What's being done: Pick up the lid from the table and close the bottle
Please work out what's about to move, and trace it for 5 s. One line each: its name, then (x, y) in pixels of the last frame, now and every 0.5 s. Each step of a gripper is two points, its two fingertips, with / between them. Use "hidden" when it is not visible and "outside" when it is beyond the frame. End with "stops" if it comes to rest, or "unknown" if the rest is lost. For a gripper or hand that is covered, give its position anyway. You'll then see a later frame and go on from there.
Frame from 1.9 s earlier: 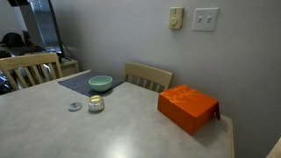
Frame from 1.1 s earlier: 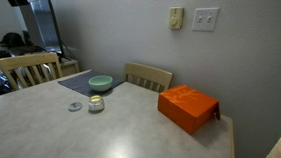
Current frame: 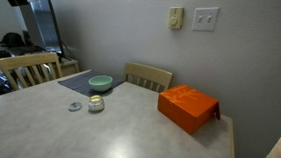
gripper: (25, 3)/(18, 5) (25, 3)/(18, 5) (25, 3)/(18, 5) (25, 3)/(18, 5) (25, 3)/(18, 5) (25, 3)/(18, 5) (25, 3)/(18, 5) (26, 3)/(18, 5) (42, 19)/(32, 21) (51, 52)/(39, 51) (58, 60)/(47, 57)

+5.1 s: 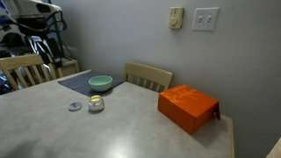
round silver lid: (75, 107) (75, 107) (75, 107) (75, 107) (75, 107) (75, 107) (75, 107) (75, 107) (75, 107) (74, 107) (73, 98)
gripper: (60, 65)/(49, 62) (62, 95)/(51, 90) (67, 90)/(56, 85) (68, 106)/(57, 101) (73, 109)/(61, 105) (83, 107)/(71, 104) (79, 106)/(68, 101) (81, 108)/(71, 104) (81, 107)/(72, 104) (79, 108)/(72, 105) (75, 100)/(67, 100)

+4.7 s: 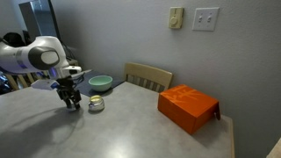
round silver lid: (73, 107) (73, 91) (75, 80) (80, 80) (84, 82) (85, 93) (85, 94) (84, 95) (88, 94) (93, 94) (95, 96)
gripper: (78, 107)/(70, 106) (76, 91)/(68, 91) (80, 74)/(72, 72) (87, 73)/(80, 70) (90, 82)/(83, 79) (90, 93)/(83, 89) (88, 97)/(81, 94) (89, 96)/(82, 93) (94, 92)/(86, 88) (97, 95)/(90, 92) (99, 97)/(91, 93)

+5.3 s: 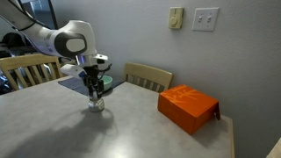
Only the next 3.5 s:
gripper: (100, 97)/(92, 93) (100, 99)/(93, 96) (100, 99)/(92, 96) (100, 99)/(92, 95) (101, 98)/(93, 95) (101, 100)/(93, 97) (101, 101)/(93, 97) (97, 99)/(86, 95)

